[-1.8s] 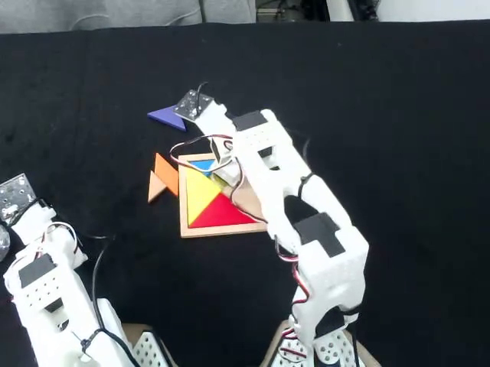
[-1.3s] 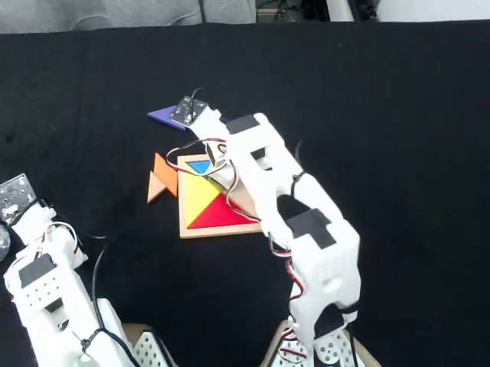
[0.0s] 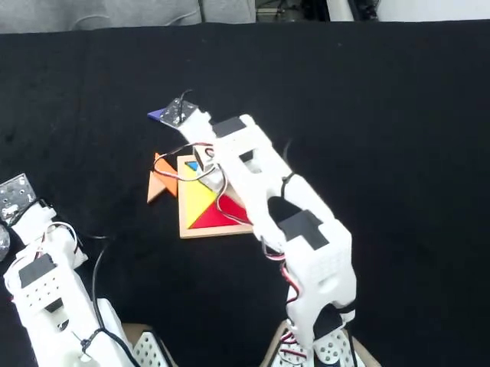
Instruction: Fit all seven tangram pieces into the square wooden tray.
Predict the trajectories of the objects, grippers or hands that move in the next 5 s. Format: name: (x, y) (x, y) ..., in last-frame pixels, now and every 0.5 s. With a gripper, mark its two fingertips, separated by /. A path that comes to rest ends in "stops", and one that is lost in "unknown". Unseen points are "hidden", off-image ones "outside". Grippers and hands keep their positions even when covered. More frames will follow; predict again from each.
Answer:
left gripper: (67, 249)/(77, 245) (67, 249)/(77, 245) (68, 249)/(77, 244) (68, 248)/(77, 244) (68, 248)/(77, 244) (72, 247)/(81, 243) (85, 241)/(95, 237) (118, 221)/(129, 221) (149, 194)/(158, 195) (141, 191)/(155, 188) (127, 184)/(142, 180)
right gripper: (211, 184)/(227, 172) (222, 175)/(234, 167) (229, 173)/(238, 167) (225, 179)/(235, 173) (221, 179)/(230, 173) (229, 176)/(238, 170) (252, 178)/(262, 173) (281, 204)/(291, 200) (286, 209)/(296, 206) stops

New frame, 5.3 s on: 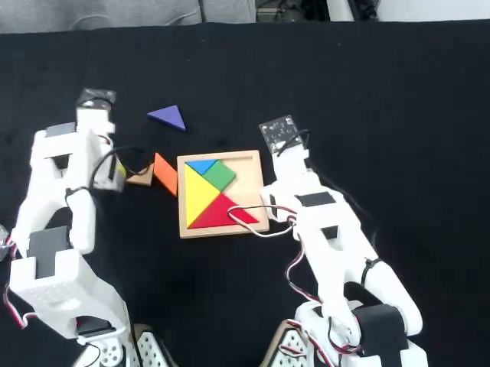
small tan triangle: (142, 177) (142, 177) (143, 183) (142, 200) (137, 213) hidden hidden (137, 213) (135, 214) (134, 214) hidden
left gripper: (113, 174)/(125, 173) (113, 164)/(130, 145) (136, 174)/(151, 165) (133, 195)/(144, 190) (120, 219)/(131, 213) (126, 230)/(155, 208) (127, 231)/(157, 195) (126, 232)/(158, 194) (123, 231)/(149, 202) (125, 227)/(146, 207) (152, 212)/(169, 200)
right gripper: (285, 211)/(295, 207) (285, 211)/(295, 207) (285, 211)/(295, 207) (285, 211)/(295, 207) (285, 211)/(295, 207) (285, 211)/(295, 207) (285, 211)/(295, 207) (284, 212)/(294, 208) (284, 212)/(294, 208) (286, 211)/(296, 208) (295, 208)/(306, 205)

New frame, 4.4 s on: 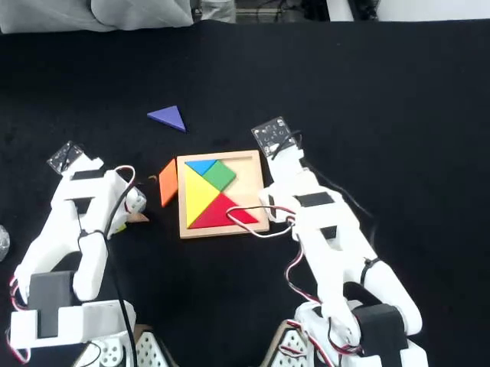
small tan triangle: (134, 214) hidden hidden hidden hidden (235, 189) stops
left gripper: (120, 230)/(141, 208) (146, 215)/(164, 201) (173, 200)/(188, 194) (199, 184)/(211, 187) (230, 187)/(245, 187) (229, 190)/(244, 189) (231, 190)/(245, 189) (234, 187)/(248, 187) (241, 187)/(253, 188) (242, 193)/(253, 194) (236, 182)/(248, 182)
right gripper: (284, 212)/(294, 208) (293, 209)/(304, 206) (303, 206)/(313, 203) (312, 203)/(323, 201) (318, 201)/(328, 200) (318, 201)/(328, 200) (321, 200)/(331, 200) (326, 200)/(336, 200) (330, 198)/(341, 198) stops

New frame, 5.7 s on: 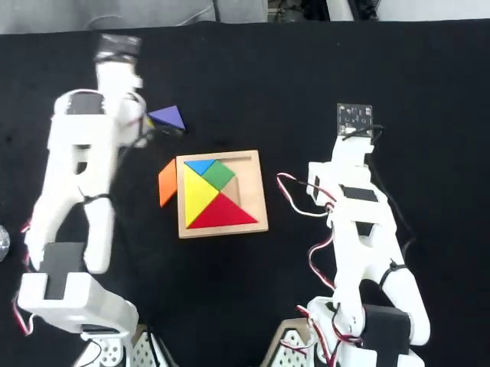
purple triangle: (169, 117) (169, 117) (162, 127) (155, 137) (145, 144) (136, 151) stops
left gripper: (132, 133)/(147, 129) (144, 102)/(159, 98) (151, 117)/(164, 117) (158, 132)/(169, 135) (139, 126)/(152, 126) (119, 120)/(135, 117) (119, 163)/(141, 142) (126, 161)/(150, 133) (125, 161)/(149, 133) (125, 160)/(144, 138) (124, 158)/(144, 138)
right gripper: (331, 197)/(341, 197) (331, 194)/(341, 194) (331, 194)/(341, 194) (331, 193)/(341, 193) (331, 193)/(341, 193) (331, 193)/(341, 193) (323, 195)/(334, 194) stops

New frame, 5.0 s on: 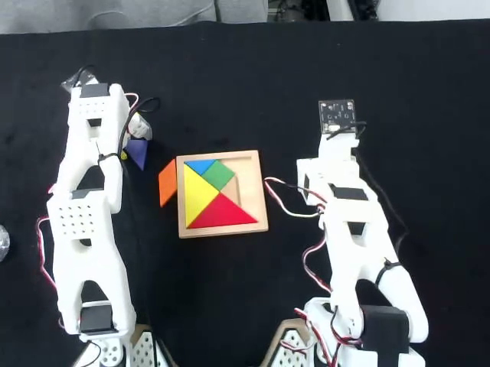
purple triangle: (136, 151) (136, 151) (136, 152) (134, 153) (170, 151) (208, 154) (231, 162) (245, 167) stops
left gripper: (124, 158)/(144, 138) (124, 159)/(147, 139) (125, 160)/(149, 139) (125, 160)/(145, 142) (157, 158)/(181, 140) (194, 161)/(219, 143) (218, 169)/(242, 151) (232, 174)/(254, 156) (231, 174)/(253, 156) (228, 171)/(252, 156) (173, 164)/(207, 156)
right gripper: (320, 195)/(331, 194) (320, 195)/(331, 194) (320, 195)/(331, 194) (320, 195)/(331, 194) (320, 195)/(331, 194) (325, 195)/(336, 195) (334, 196)/(345, 197) (339, 196)/(350, 198) (339, 196)/(350, 198) (339, 196)/(350, 198) (319, 200)/(330, 200)

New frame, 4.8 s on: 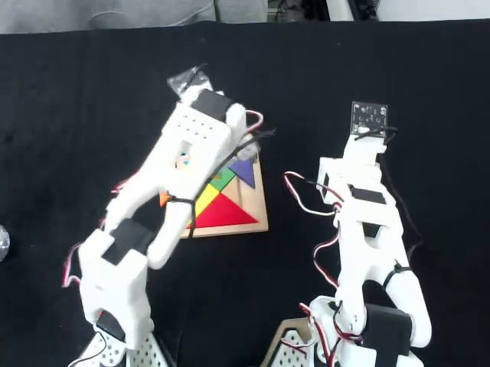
left gripper: (224, 165)/(252, 155) (98, 161)/(141, 158) (102, 194)/(139, 180) (99, 193)/(134, 175) (99, 194)/(133, 175) (100, 196)/(134, 178) (100, 196)/(134, 178) (109, 197)/(141, 180) (124, 198)/(153, 184) (139, 200)/(165, 188) (135, 193)/(160, 181)
right gripper: (339, 196)/(350, 198) (289, 206)/(299, 202) (268, 207)/(277, 202) (255, 198)/(264, 192) (247, 195)/(256, 189) (246, 196)/(255, 190) (242, 196)/(251, 190) (248, 198)/(257, 192) (262, 201)/(272, 196) (276, 205)/(286, 200) (278, 203)/(288, 198)

